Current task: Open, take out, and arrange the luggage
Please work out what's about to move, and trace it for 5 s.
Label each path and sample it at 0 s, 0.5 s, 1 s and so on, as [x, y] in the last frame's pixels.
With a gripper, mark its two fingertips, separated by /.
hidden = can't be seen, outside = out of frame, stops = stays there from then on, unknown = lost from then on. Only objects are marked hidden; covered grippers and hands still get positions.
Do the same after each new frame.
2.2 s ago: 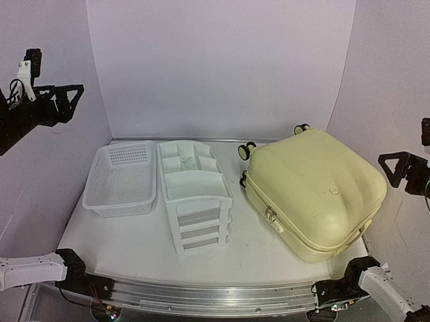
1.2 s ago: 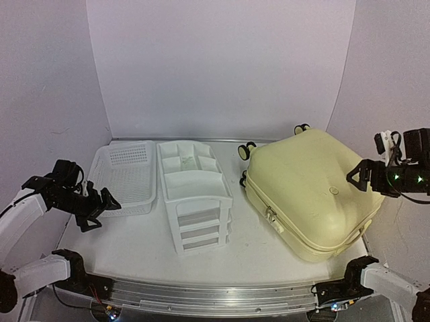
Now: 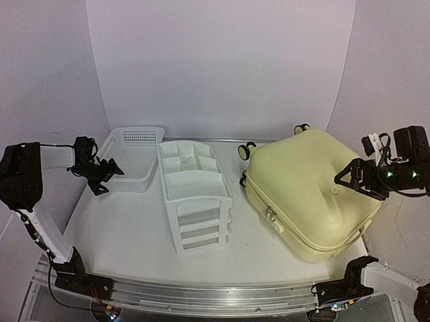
white perforated basket: [131, 158] [138, 150] stops
white drawer organizer: [195, 195] [195, 195] [195, 195] [177, 193] [150, 191] [117, 192] [102, 195] stops
robot's left gripper: [108, 190]/[123, 173] [118, 170]/[129, 152] [105, 158]/[118, 140] [109, 160]/[118, 143] [104, 176]/[121, 161] [57, 158]/[81, 146] [70, 160]/[92, 149] [93, 151]/[109, 140] [140, 153]/[157, 148] [201, 172]/[224, 176] [185, 191]/[209, 198]
robot's right gripper: [335, 179]/[355, 188] [312, 165]/[329, 177] [240, 172]/[261, 182] [202, 172]/[220, 185] [162, 186]/[178, 198] [124, 181]/[140, 193] [114, 184]/[135, 195] [188, 153]/[217, 154] [327, 156]/[355, 151] [334, 134]/[356, 145] [309, 123]/[328, 133]

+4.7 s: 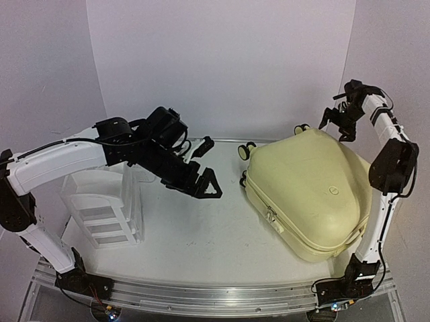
pale yellow suitcase: [313, 193] [309, 192] [302, 192] [292, 193] [284, 194] [284, 194] [284, 194] [267, 185] [247, 176] [237, 170] [237, 170]
robot's left gripper: [197, 188]/[220, 195] [182, 192]/[206, 198] [181, 191]/[206, 197] [170, 183]/[196, 190] [155, 174]/[182, 180] [167, 185]/[193, 192] [180, 187]/[206, 195] [190, 196]/[212, 198] [177, 186]/[201, 187] [167, 159]/[191, 160] [165, 152]/[189, 154]
robot's right gripper: [320, 128]/[339, 139] [262, 123]/[280, 132] [230, 129]/[247, 137] [205, 151]/[224, 149] [201, 160]/[225, 155] [333, 124]/[360, 132] [343, 163]/[356, 187] [311, 148]/[325, 169] [289, 149]/[311, 161] [253, 203]/[277, 196] [216, 213]/[237, 207]

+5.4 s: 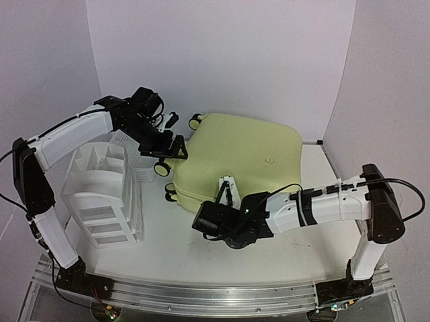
robot's left gripper: [164, 156]/[186, 157] [161, 161]/[183, 163] [158, 159]/[181, 161] [155, 156]/[179, 159] [155, 156]/[179, 159] [154, 155]/[178, 158] [155, 155]/[178, 157] [155, 155]/[178, 157] [155, 155]/[178, 157] [152, 160]/[177, 152] [155, 178]/[170, 152]
robot's right gripper: [223, 213]/[235, 211] [222, 215]/[234, 213] [224, 211]/[232, 211] [235, 212]/[236, 212] [234, 214]/[236, 214] [234, 215]/[235, 214] [236, 215]/[237, 215] [237, 214]/[237, 214] [254, 216]/[254, 216] [265, 216]/[265, 216] [260, 215]/[260, 215]

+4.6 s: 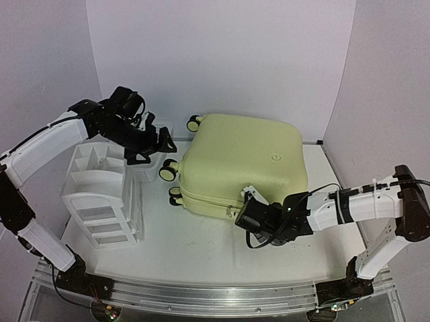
robot's left gripper: [151, 160]/[176, 151] [156, 179]/[171, 153] [170, 186]/[180, 166] [170, 184]/[178, 166] [166, 179]/[176, 162] [159, 172]/[172, 157] stops
robot's right gripper: [264, 216]/[264, 216] [260, 215]/[260, 215] [257, 213]/[257, 213] [278, 215]/[278, 215] [303, 210]/[303, 210] [313, 207]/[313, 207] [294, 218]/[306, 210] [288, 215]/[295, 211] [287, 215]/[291, 213] stops

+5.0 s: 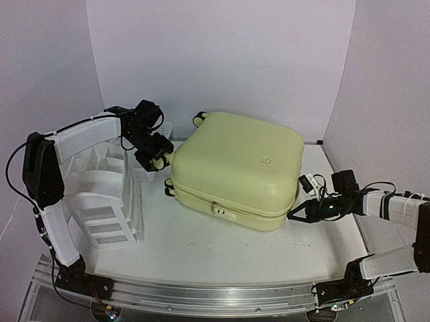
pale yellow suitcase: [236, 170] [236, 170] [234, 169] [235, 168] [239, 166] [242, 162] [240, 166] [238, 172] stops
robot's left gripper: [158, 170]/[172, 156] [158, 170]/[172, 156] [157, 168]/[171, 154] [157, 169]/[171, 155] [158, 168]/[174, 155] [167, 163]/[169, 162] [162, 152]/[182, 149] [152, 154]/[173, 133] [165, 171]/[179, 152] [167, 168]/[175, 157] [168, 168]/[176, 157]
robot's right gripper: [288, 215]/[288, 215] [288, 215]/[289, 215] [285, 214]/[285, 214] [293, 210]/[293, 210] [300, 196]/[300, 196] [304, 177]/[304, 177] [301, 191]/[301, 191] [297, 208]/[297, 208] [298, 209]/[298, 209] [300, 211]/[300, 211] [304, 199]/[304, 199]

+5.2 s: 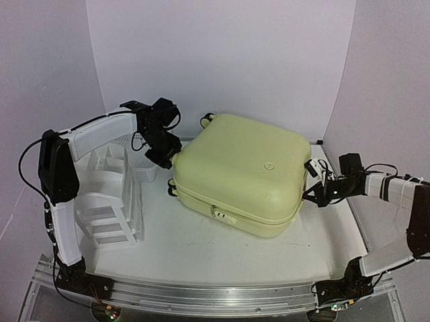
pale yellow suitcase: [241, 174] [243, 175] [245, 175] [245, 174] [247, 176] [250, 185] [252, 194] [252, 194] [252, 193] [253, 184] [256, 179]
robot's left gripper: [168, 168]/[177, 157] [170, 165]/[180, 154] [172, 162]/[182, 152] [173, 158]/[184, 149] [173, 156]/[184, 147] [176, 156]/[189, 149] [161, 137]/[187, 138] [189, 148]/[209, 151] [194, 151]/[212, 152] [200, 153]/[220, 152] [190, 157]/[209, 165]
robot's right gripper: [305, 195]/[305, 195] [313, 180]/[313, 180] [314, 168]/[314, 168] [303, 157]/[303, 157] [293, 152]/[295, 146] [328, 145]/[344, 146] [332, 178]/[351, 193] [325, 181]/[335, 208] [308, 185]/[320, 207] [306, 159]/[324, 176] [313, 152]/[334, 163]

